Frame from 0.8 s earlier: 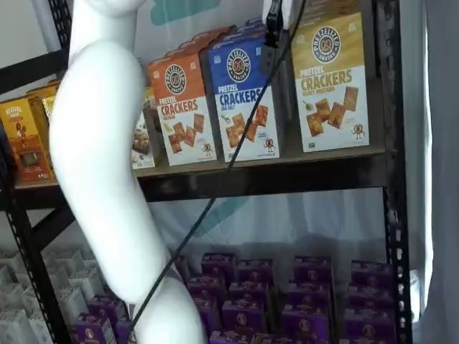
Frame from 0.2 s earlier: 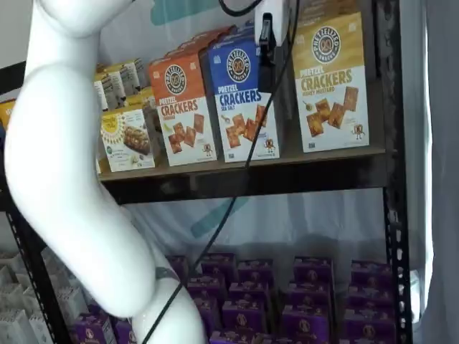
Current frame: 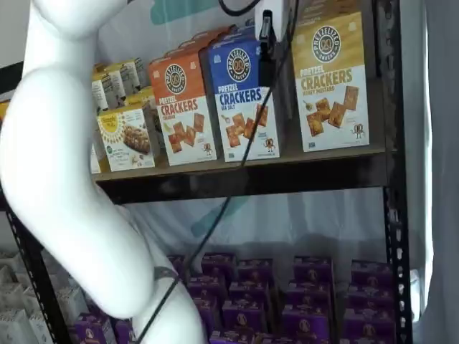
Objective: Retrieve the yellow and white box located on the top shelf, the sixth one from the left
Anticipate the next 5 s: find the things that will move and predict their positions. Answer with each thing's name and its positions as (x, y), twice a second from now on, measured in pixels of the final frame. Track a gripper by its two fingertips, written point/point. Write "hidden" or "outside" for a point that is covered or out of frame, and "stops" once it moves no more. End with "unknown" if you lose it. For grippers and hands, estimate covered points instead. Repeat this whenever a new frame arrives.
yellow and white pretzel crackers box: (331, 84) (331, 84) (331, 84) (331, 84) (331, 84) (330, 85) (330, 85) (330, 86) (331, 87) (328, 84) (317, 82)
gripper: (268, 84)/(276, 58) (274, 53)/(281, 15) (290, 39)/outside (300, 39)/(303, 5) (312, 43)/(313, 10) (320, 47)/(321, 22) (322, 52)/(322, 32) (321, 53)/(321, 36) (323, 51)/(323, 35) (320, 48)/(321, 34) (310, 43)/(311, 30)

